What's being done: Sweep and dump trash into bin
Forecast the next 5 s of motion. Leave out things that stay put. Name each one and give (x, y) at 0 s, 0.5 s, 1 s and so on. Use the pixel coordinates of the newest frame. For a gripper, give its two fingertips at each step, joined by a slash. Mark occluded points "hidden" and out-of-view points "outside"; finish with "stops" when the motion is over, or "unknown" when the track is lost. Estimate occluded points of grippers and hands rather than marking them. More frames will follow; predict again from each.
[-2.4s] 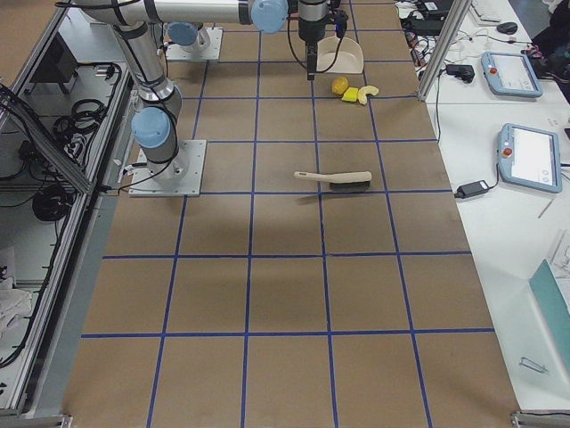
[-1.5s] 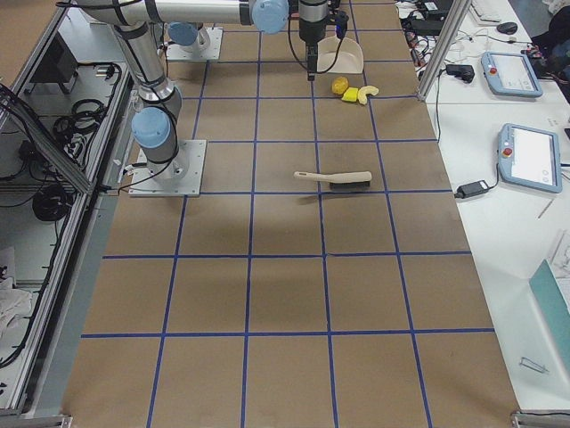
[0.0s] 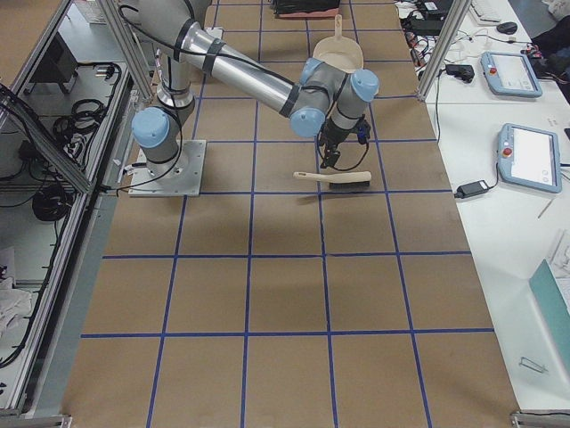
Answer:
beige hand brush: (340, 179) (340, 179) (340, 179) (340, 178) (343, 173) (349, 161) (358, 149) (366, 136) (372, 124) (370, 116) (365, 110)
robot's left gripper: outside (353, 8)/(333, 8) (353, 16)/(334, 16) (352, 23)/(333, 23) (352, 30)/(334, 30) (349, 34)/(332, 34) (348, 38)/(332, 38) (346, 41)/(333, 40) (340, 43)/(337, 43) stops
robot's right gripper: (319, 150)/(321, 171) (308, 165)/(311, 185) (305, 167)/(308, 186) (303, 175)/(304, 184) (304, 176)/(305, 182) (311, 163)/(312, 168) (320, 143)/(322, 147) (333, 135)/(335, 139) (340, 126)/(343, 130) (341, 115)/(344, 119) (336, 108)/(340, 111)

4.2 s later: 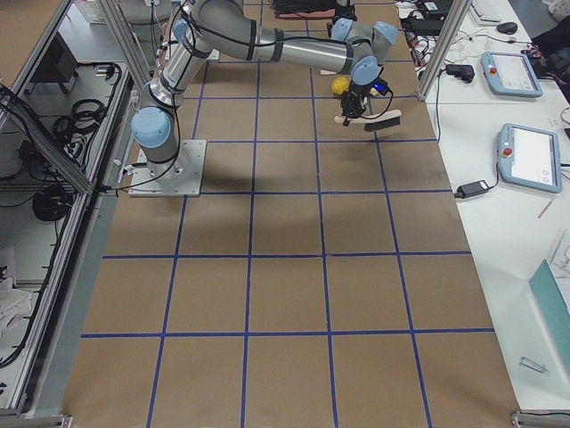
beige hand brush: (374, 120) (369, 114) (363, 108) (358, 102) (354, 98) (350, 95) (346, 93) (343, 90) (339, 87) (337, 84) (335, 81)
round orange-yellow lump: (339, 86) (339, 86) (339, 86) (339, 85) (340, 85) (339, 84) (336, 82) (334, 80) (331, 78) (329, 75) (328, 72)
yellow sponge piece: hidden hidden hidden (351, 93) (350, 92) (349, 91) (347, 89) (345, 86) (342, 84) (340, 80) (339, 77)
curved pale yellow peel: (366, 93) (366, 93) (366, 93) (366, 93) (366, 93) (366, 92) (367, 91) (367, 89) (365, 86) (364, 84) (363, 81)
robot's right gripper: (342, 121)/(345, 125) (340, 112)/(343, 116) (335, 107)/(338, 110) (327, 103)/(330, 106) (323, 99)/(325, 102) (318, 93)/(320, 96) (314, 88)/(315, 92) (311, 86)/(312, 89) (310, 83)/(310, 86) (307, 80)/(307, 83) (305, 76)/(305, 80)

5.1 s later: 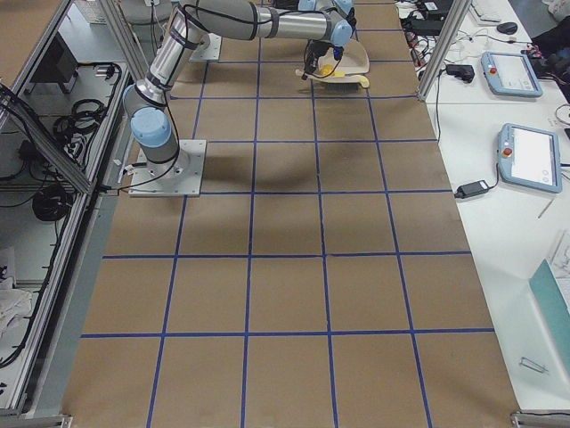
beige hand brush: (335, 80) (334, 77) (333, 75) (331, 71) (328, 68) (325, 64) (326, 59) (329, 57) (338, 60) (342, 65) (344, 72)
round orange-yellow lump: (328, 71) (327, 68) (327, 65) (326, 62) (326, 58) (325, 54) hidden hidden (327, 53) stops
yellow sponge piece: (338, 76) (338, 73) (338, 69) (338, 66) (338, 61) (338, 57) hidden hidden (338, 56) stops
curved pale yellow peel: (362, 80) (362, 79) (361, 77) (359, 76) (356, 73) (353, 71) stops
robot's right gripper: (304, 75)/(304, 79) (304, 73)/(304, 76) (303, 70)/(303, 73) (302, 67)/(301, 70) (299, 62)/(298, 66) (295, 57)/(294, 60) (295, 51)/(294, 54) (298, 47)/(297, 51) (303, 52)/(303, 55) (316, 67)/(316, 71) (316, 75)/(316, 79)

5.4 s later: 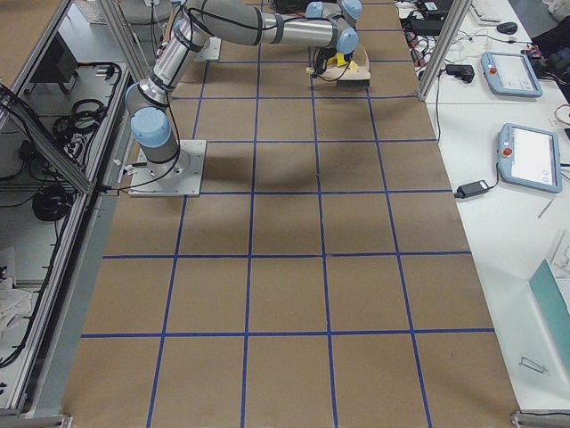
beige hand brush: (346, 78) (339, 71) (334, 64) (333, 62) (339, 78) (345, 94) (349, 112) (347, 139) (345, 166) (344, 176) (343, 177)
robot's left gripper: (340, 46)/(338, 46) (340, 46)/(338, 46) (339, 46)/(338, 46) (340, 46)/(338, 46) (339, 46)/(338, 46) (339, 44)/(338, 44) (338, 37)/(337, 37) (336, 19)/(335, 19) outside outside outside
robot's right gripper: (314, 72)/(314, 76) (308, 65)/(308, 69) (302, 58)/(301, 62) (301, 53)/(301, 57) (308, 64)/(308, 68) (313, 78)/(312, 83) (312, 104)/(311, 109) (306, 147)/(306, 153) (307, 167)/(308, 173) (306, 170)/(306, 176) (305, 172)/(305, 178)

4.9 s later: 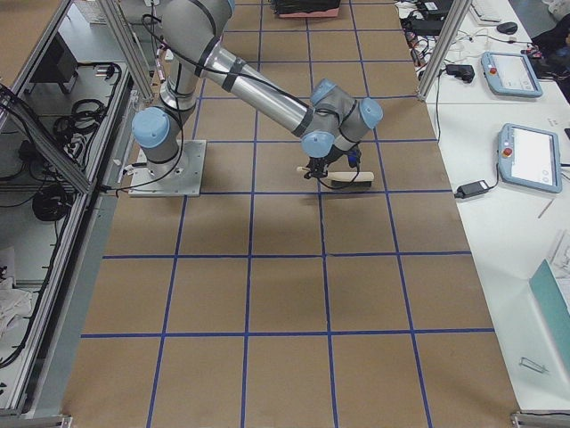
robot's right gripper: (305, 171)/(305, 177) (305, 172)/(306, 178) (306, 173)/(306, 179) (307, 175)/(307, 181) (307, 175)/(307, 181) (307, 174)/(308, 183) (312, 170)/(313, 185) (323, 147)/(323, 167) (323, 114)/(323, 133) (328, 69)/(327, 87) (327, 54)/(326, 72)

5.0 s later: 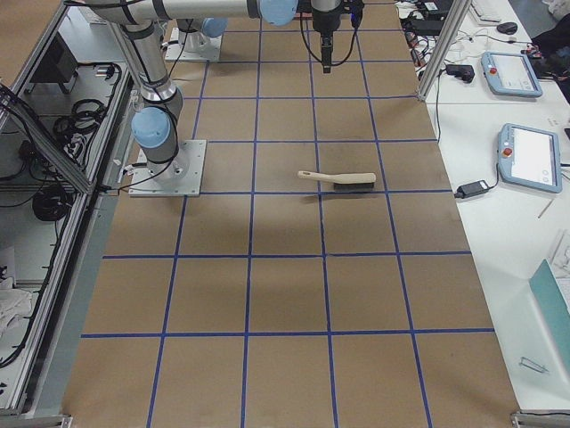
beige dustpan: hidden hidden hidden (339, 13) (341, 27) (343, 41) (343, 49) (342, 51) stops
robot's left gripper: outside outside outside (339, 3)/(338, 3) (341, 26)/(339, 26) (343, 35)/(341, 34) (343, 38)/(342, 38) (342, 40)/(340, 40) (348, 38)/(334, 37) (354, 26)/(336, 26) (349, 7)/(334, 11)

